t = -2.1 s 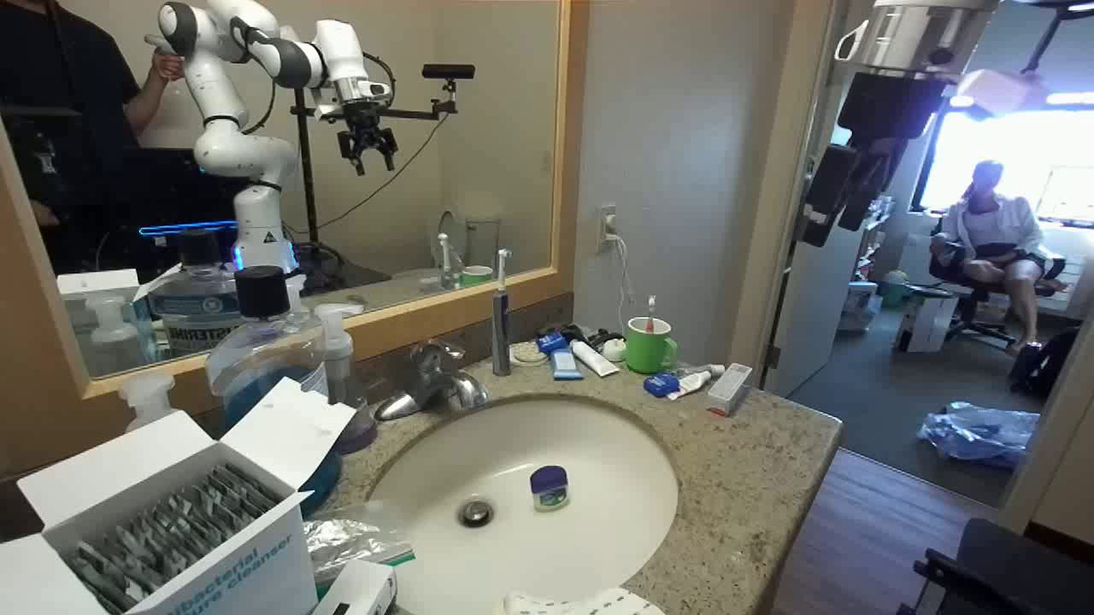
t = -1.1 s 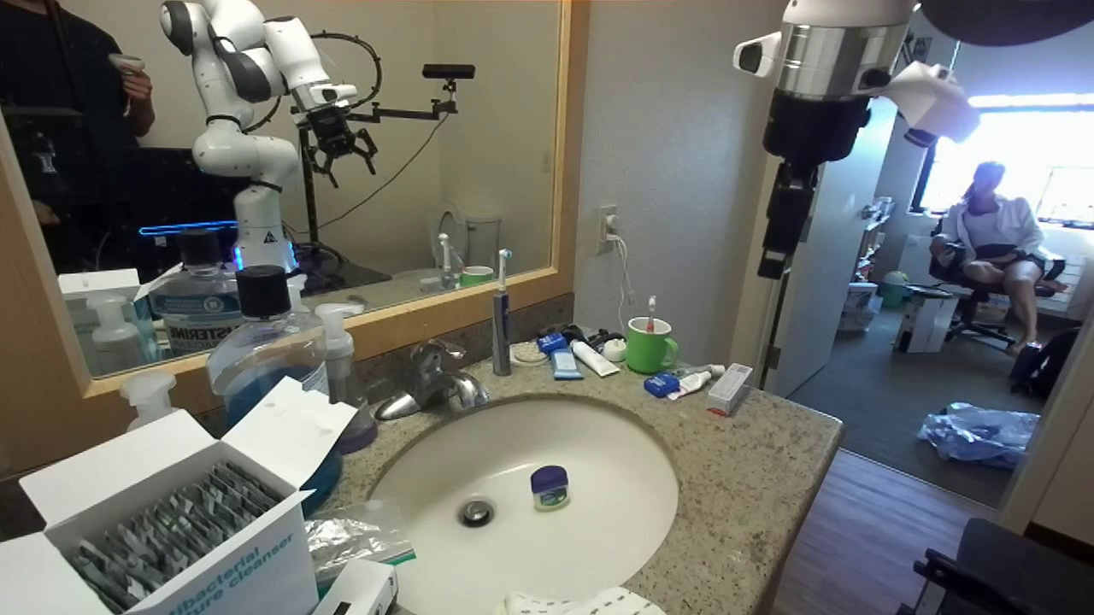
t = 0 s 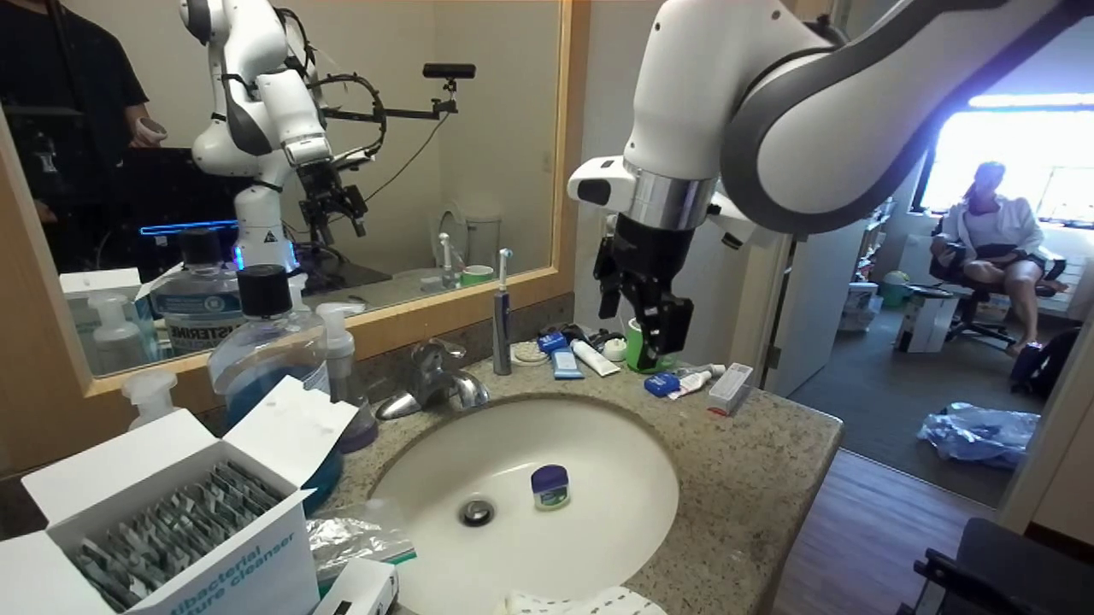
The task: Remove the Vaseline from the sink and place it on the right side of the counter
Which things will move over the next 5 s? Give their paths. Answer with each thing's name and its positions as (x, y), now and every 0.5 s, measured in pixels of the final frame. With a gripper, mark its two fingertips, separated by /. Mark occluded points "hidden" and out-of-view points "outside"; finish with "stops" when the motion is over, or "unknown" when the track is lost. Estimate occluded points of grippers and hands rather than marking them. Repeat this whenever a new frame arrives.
gripper: (608, 316)/(645, 362) (577, 359)/(614, 397) (573, 390)/(609, 423) (587, 403)/(618, 434) (584, 408)/(617, 439) (557, 440)/(589, 472) (546, 450)/(576, 480) (535, 454)/(566, 479) (535, 456)/(567, 481) (562, 470)/(598, 496) (564, 470)/(600, 498)

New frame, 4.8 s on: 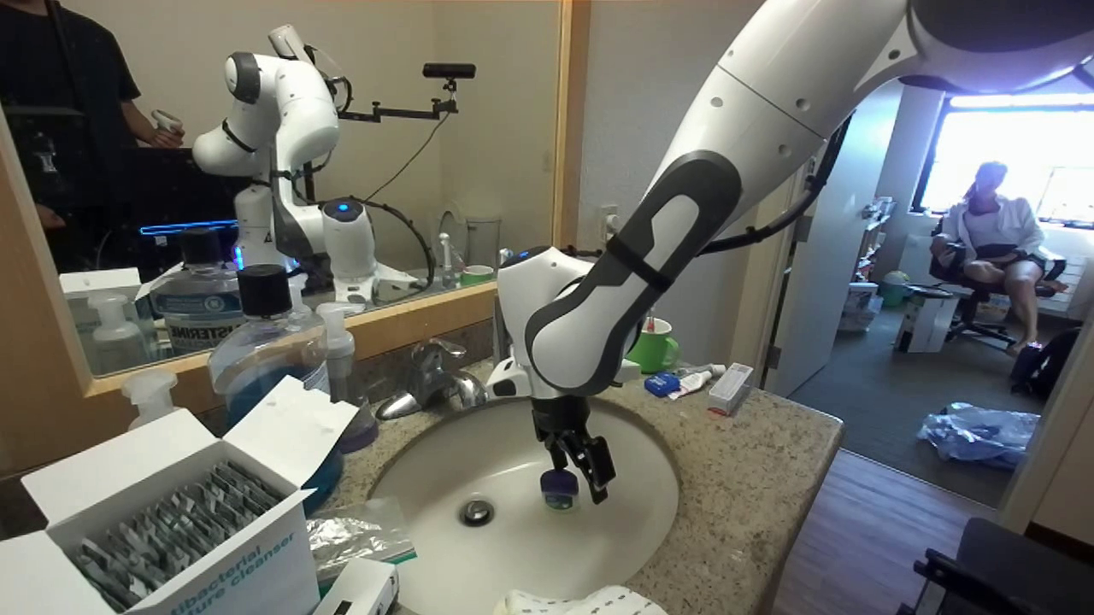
gripper: (564, 470)/(600, 498) (566, 470)/(599, 500) (573, 475)/(596, 509) (582, 470)/(595, 507) (578, 448)/(589, 487) (575, 447)/(587, 488) (563, 461)/(575, 502) (560, 453)/(569, 493) (564, 451)/(573, 491) (587, 457)/(595, 495) (588, 459)/(597, 498)

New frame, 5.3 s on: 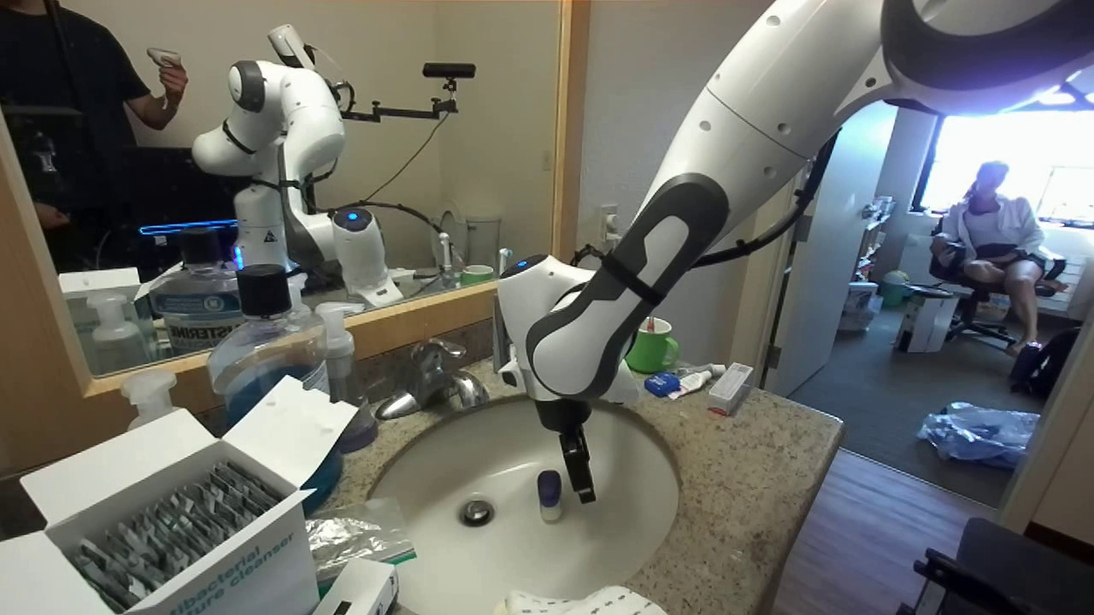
Vaseline jar with blue lid: (550, 495) (550, 495) (550, 495) (550, 495) (550, 495) (550, 495) (550, 495) (550, 495) (549, 494) (569, 485) (579, 448)
gripper: (582, 459)/(590, 499) (570, 441)/(589, 481) (556, 441)/(594, 472) (547, 447)/(591, 475) (548, 461)/(595, 486) (538, 452)/(587, 473) (518, 477)/(571, 495) (525, 484)/(578, 500) (538, 493)/(567, 502) (562, 489)/(584, 496) (575, 450)/(596, 459)

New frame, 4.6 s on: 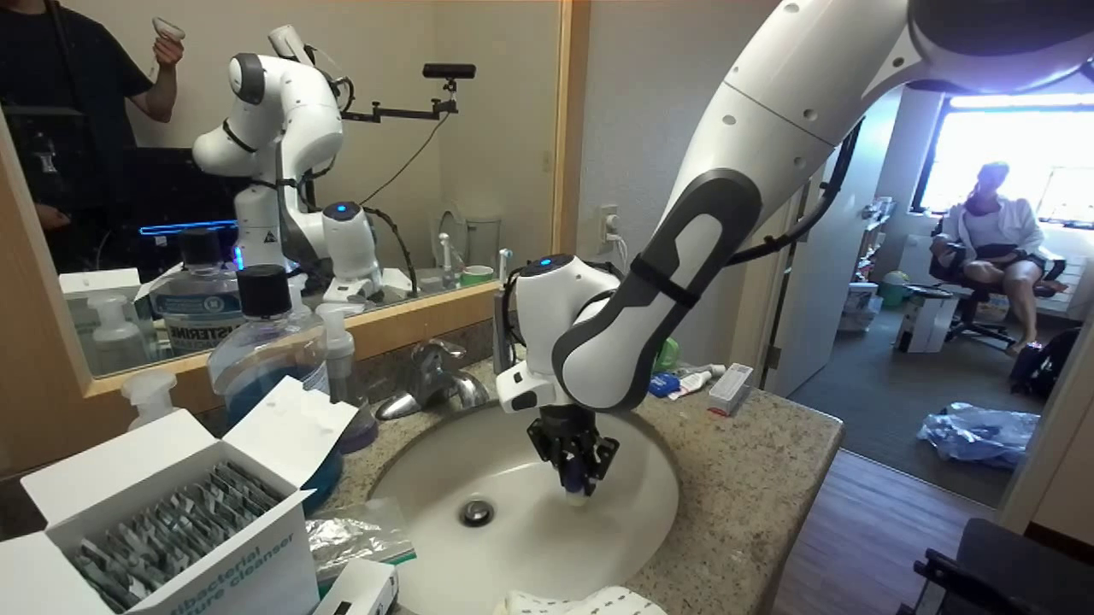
Vaseline jar with blue lid: (574, 480) (581, 440) (601, 414) (617, 392) (613, 378) (608, 368) stops
gripper: (568, 483)/(590, 490) (576, 442)/(597, 451) (598, 414)/(616, 425) (613, 395)/(625, 406) (615, 368)/(622, 378) (607, 367)/(612, 376) (604, 373)/(608, 381) (601, 372)/(604, 380) (597, 367)/(603, 380) (590, 358)/(597, 377) (569, 340)/(580, 362)

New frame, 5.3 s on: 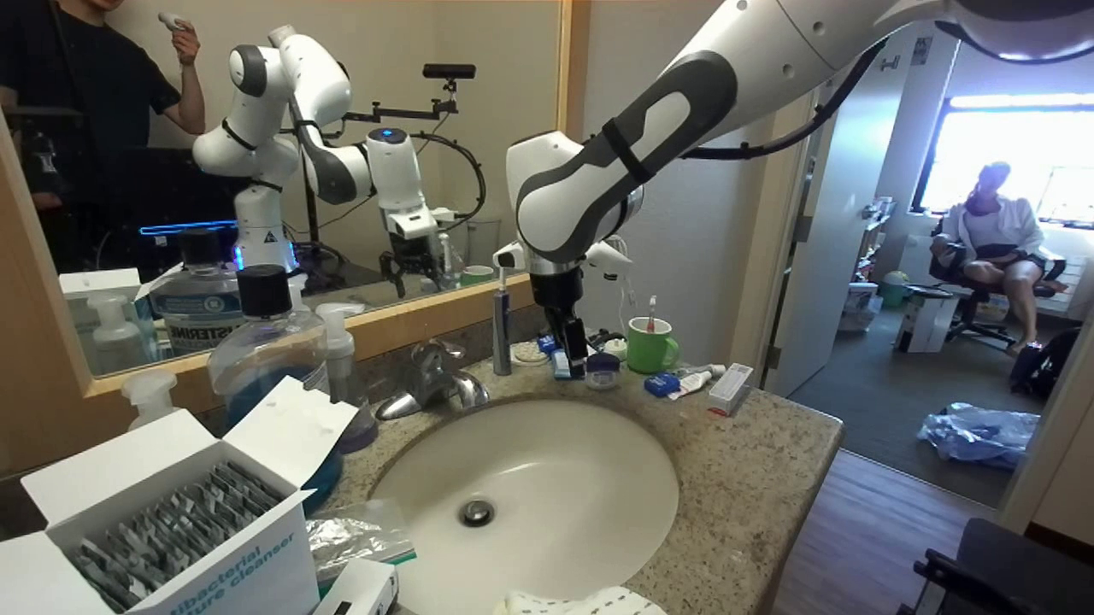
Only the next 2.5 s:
gripper: (562, 349)/(579, 375) (576, 390)/(605, 424) (593, 412)/(630, 452) (590, 415)/(627, 455) (586, 425)/(629, 465) (589, 429)/(634, 468)

